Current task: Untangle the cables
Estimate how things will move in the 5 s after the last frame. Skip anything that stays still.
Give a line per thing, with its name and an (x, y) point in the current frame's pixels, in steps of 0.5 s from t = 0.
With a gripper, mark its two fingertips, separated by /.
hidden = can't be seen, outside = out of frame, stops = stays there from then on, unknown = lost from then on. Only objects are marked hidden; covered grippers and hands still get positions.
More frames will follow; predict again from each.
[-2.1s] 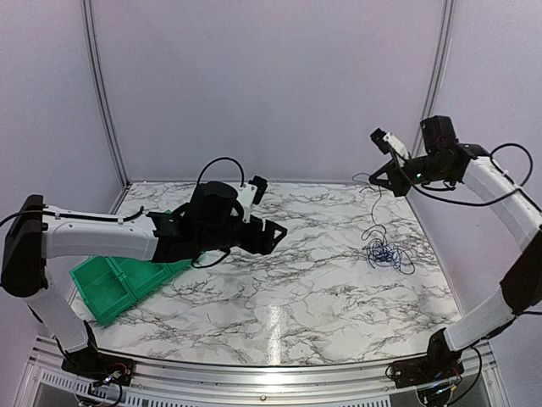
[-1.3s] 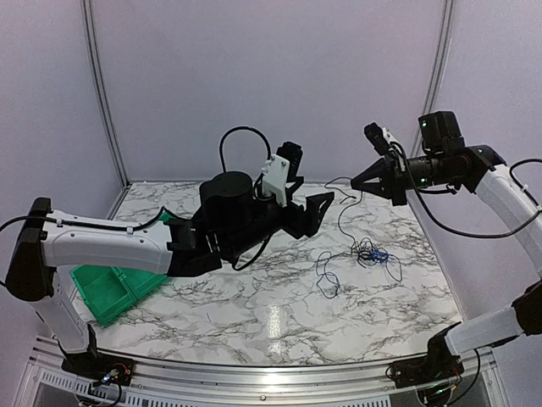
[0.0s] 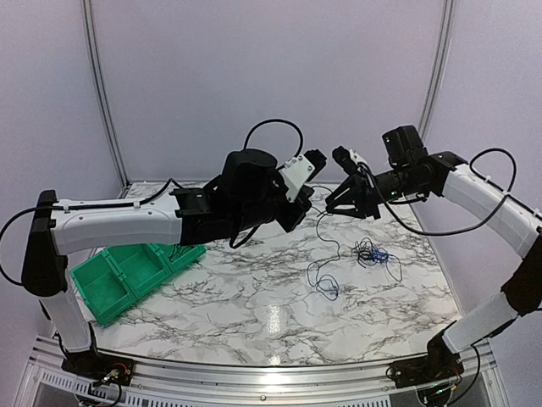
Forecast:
thin black cable: (322, 226) (296, 214) (273, 215) (254, 216) (222, 158) (193, 134) (179, 206) (172, 235) (177, 240) (177, 238) (172, 240)
thin blue cable: (324, 282) (292, 278) (277, 278) (266, 276) (279, 265) (304, 255) (311, 253) stops
robot's left gripper: (310, 191)/(310, 192) (281, 164)/(282, 164) (261, 180)/(262, 180) (234, 204)/(234, 204) (199, 111)/(199, 112) (165, 110)/(165, 110) (163, 184)/(163, 184) (148, 219)/(149, 219) (156, 232)/(156, 232) (152, 229)/(164, 230) (134, 211)/(155, 210)
robot's right gripper: (327, 211)/(327, 203) (311, 273)/(313, 260) (298, 293)/(299, 277) (277, 302)/(278, 282) (282, 279)/(282, 279) (321, 262)/(322, 261) (322, 263)/(322, 263) (322, 264)/(322, 263) stops

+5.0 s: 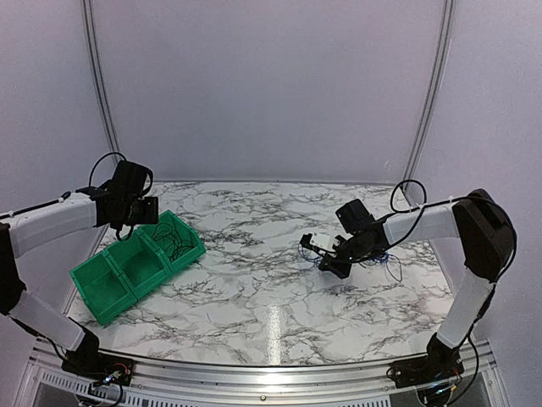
thin blue cable: (311, 253) (304, 248) (297, 244) (296, 242) (295, 234) (291, 234) (268, 229) (198, 227) (144, 234) (131, 240) (123, 240)
robot's left gripper: (134, 212)/(155, 211) (197, 195)/(215, 202) (253, 233)/(270, 246) (273, 227)/(286, 229) (287, 215)/(287, 215) (288, 214)/(288, 213) (278, 215)/(279, 215) (184, 201)/(184, 201) (128, 214)/(128, 214) (115, 231)/(115, 231) (103, 229)/(103, 229)
robot's right gripper: (321, 268)/(322, 267) (311, 250)/(311, 250) (306, 253)/(306, 253) (307, 252)/(307, 252) (318, 250)/(318, 239) (304, 228)/(307, 215) (307, 232)/(308, 228) (317, 251)/(319, 244) stops

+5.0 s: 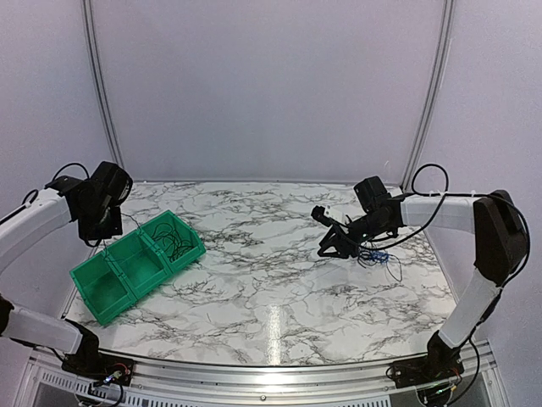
thin blue cable: (122, 240) (124, 251) (131, 262) (122, 248) (112, 235) (118, 238) (129, 259) (133, 270) stops
robot's left gripper: (103, 231)/(104, 230) (117, 236)/(118, 236) (126, 248)/(126, 248) (120, 242)/(121, 242) (99, 212)/(99, 212) (103, 225)/(103, 225) (121, 243)/(121, 243) (128, 258)/(129, 258) (127, 254)/(140, 252) (124, 228)/(140, 224) (181, 196)/(209, 197)
robot's right gripper: (319, 254)/(321, 246) (319, 254)/(321, 246) (320, 254)/(322, 246) (319, 257)/(321, 248) (318, 262)/(319, 253) (317, 264)/(319, 255) (318, 265)/(320, 256) (318, 270)/(319, 261) (318, 271)/(319, 263) (327, 248)/(329, 239) (361, 220)/(368, 214)

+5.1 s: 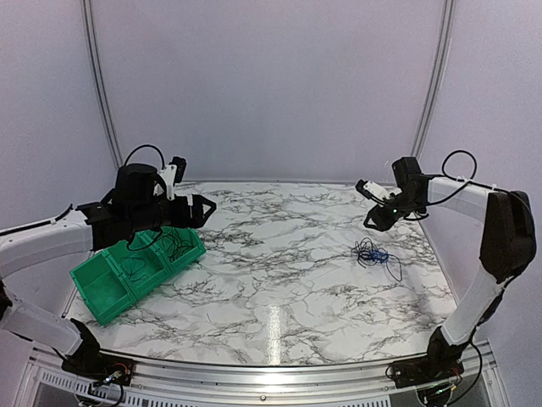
thin black cable: (380, 259) (380, 259) (380, 259) (373, 242) (360, 211) (364, 159) (373, 111) (363, 120) (333, 159) (311, 187) (303, 194)
blue and black cable tangle: (371, 253) (371, 253) (371, 253) (362, 251) (347, 265) (340, 253) (323, 276) stops
robot's left gripper: (188, 204)/(216, 207) (179, 190)/(213, 191) (191, 201)/(216, 203) (239, 206)/(259, 215) (302, 194)/(323, 208) (339, 223)/(358, 233) (343, 246)/(354, 250) (321, 256)/(337, 263) (288, 223)/(306, 237) (280, 215)/(303, 232) (293, 204)/(311, 217)
robot's right gripper: (366, 225)/(373, 219) (386, 256)/(393, 248) (387, 279)/(393, 272) (381, 233)/(381, 233) (368, 181)/(368, 181) (374, 123)/(374, 123) (386, 76)/(386, 76) (379, 86)/(379, 85) (353, 148)/(353, 147) (328, 164)/(328, 164) (320, 172)/(320, 172)

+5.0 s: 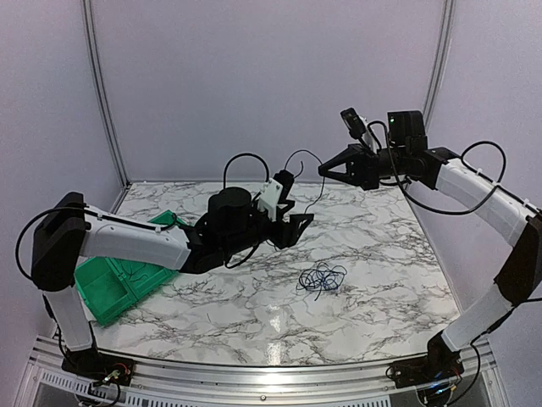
thin black cable: (303, 194) (307, 192) (312, 187) (281, 201) (243, 193) (139, 229) (98, 263) (90, 277) (88, 286) (94, 286) (97, 284)
robot's left gripper: (293, 204)/(311, 217) (308, 203)/(318, 211) (306, 218)/(307, 219) (276, 192)/(276, 192) (217, 174)/(217, 174) (135, 207)/(136, 207) (89, 247)/(90, 247) (85, 261)/(85, 261) (81, 261)/(81, 261) (92, 273)/(93, 273) (98, 268)/(99, 268)
robot's right gripper: (320, 172)/(320, 172) (320, 172)/(320, 172) (331, 161)/(331, 161) (308, 200)/(308, 200) (281, 226)/(280, 225) (297, 230)/(296, 228) (307, 232)/(307, 229) (309, 235)/(308, 232) stops

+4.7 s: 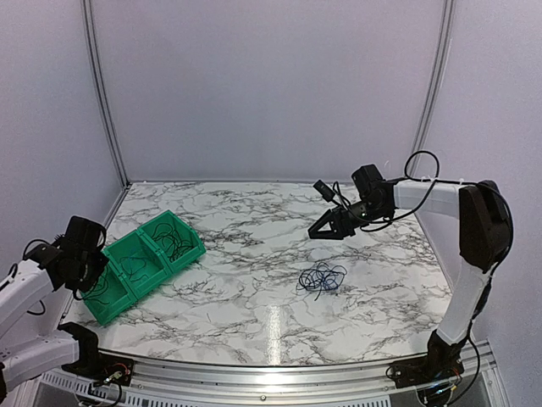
robot's left gripper: (94, 268)/(94, 267) (96, 261)/(96, 261) (89, 263)/(99, 252) (86, 255)/(97, 243) (106, 257)/(116, 251) (161, 194)/(193, 198) (206, 194)/(231, 203) (194, 193)/(223, 200) (219, 186)/(252, 198) (283, 228)/(305, 235) (309, 234)/(328, 240)
robot's right gripper: (311, 235)/(311, 232) (312, 236)/(312, 233) (312, 237)/(311, 234) (312, 238)/(312, 234) (312, 237)/(312, 234) (325, 250)/(328, 243) (335, 259)/(339, 252) (340, 269)/(342, 265) (341, 252)/(341, 252) (335, 243)/(335, 243) (331, 238)/(331, 237)

